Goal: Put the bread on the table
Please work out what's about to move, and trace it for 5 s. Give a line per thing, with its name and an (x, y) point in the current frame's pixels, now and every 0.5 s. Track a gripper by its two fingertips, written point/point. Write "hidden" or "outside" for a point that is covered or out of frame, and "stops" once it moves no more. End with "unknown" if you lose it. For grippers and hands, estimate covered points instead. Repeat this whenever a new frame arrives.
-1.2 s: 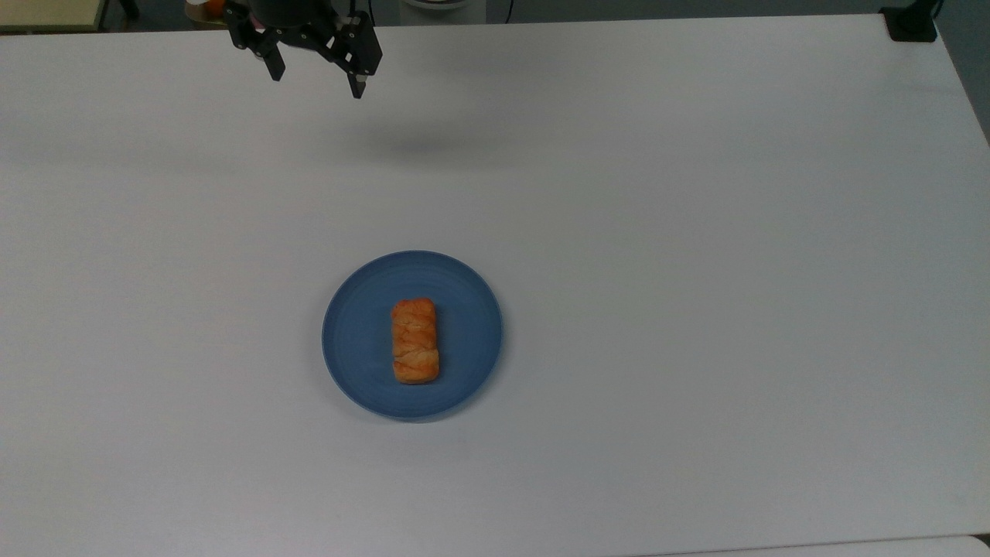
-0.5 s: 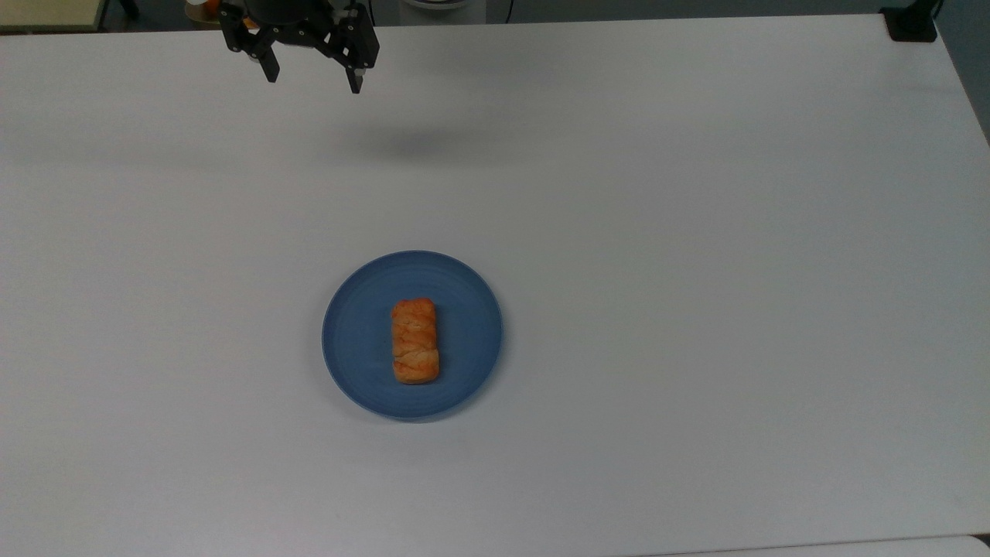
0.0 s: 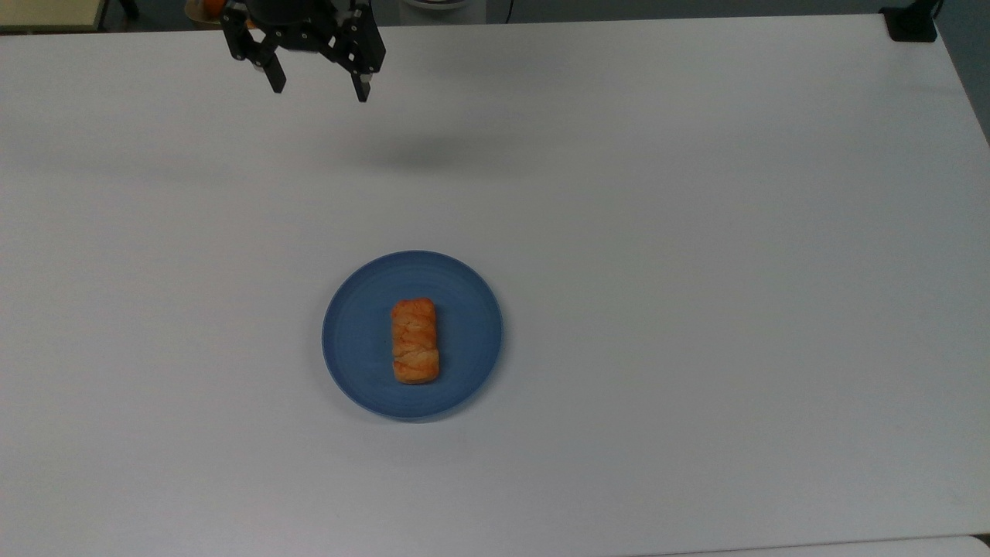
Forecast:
golden-brown bread: (415, 340) (415, 340) (415, 340) (415, 340) (415, 340) (416, 340) (414, 340) (410, 331) (407, 273) (507, 179) (635, 119)
gripper: (285, 90)/(361, 98) (298, 158)/(371, 170) (315, 238)/(387, 255) (296, 260)/(371, 278) (342, 288)/(414, 302) (371, 334)/(438, 345) (403, 348)/(429, 352) (408, 346)/(418, 348) (397, 284)/(406, 285) (501, 174)/(511, 174) (638, 125)/(647, 123)

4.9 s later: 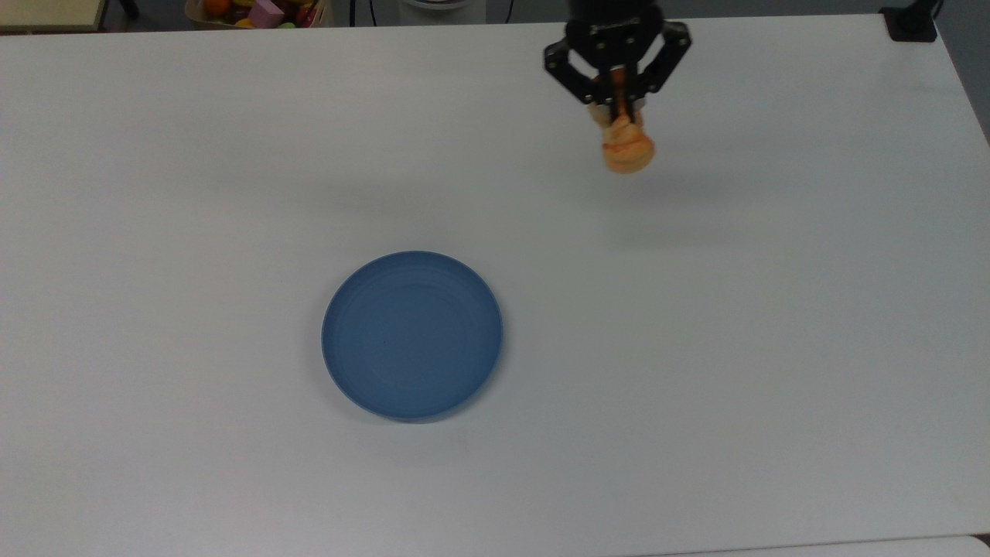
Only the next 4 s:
golden-brown bread: (622, 121) (677, 116) (683, 145) (680, 168) (676, 172) (663, 170) stops
gripper: (618, 131)/(627, 130) (678, 122)/(686, 121) (683, 151)/(691, 150) (678, 172)/(690, 171) (675, 174)/(692, 174) (656, 169)/(716, 169) (656, 168)/(718, 168) (641, 146)/(707, 151) (566, 85)/(642, 94)

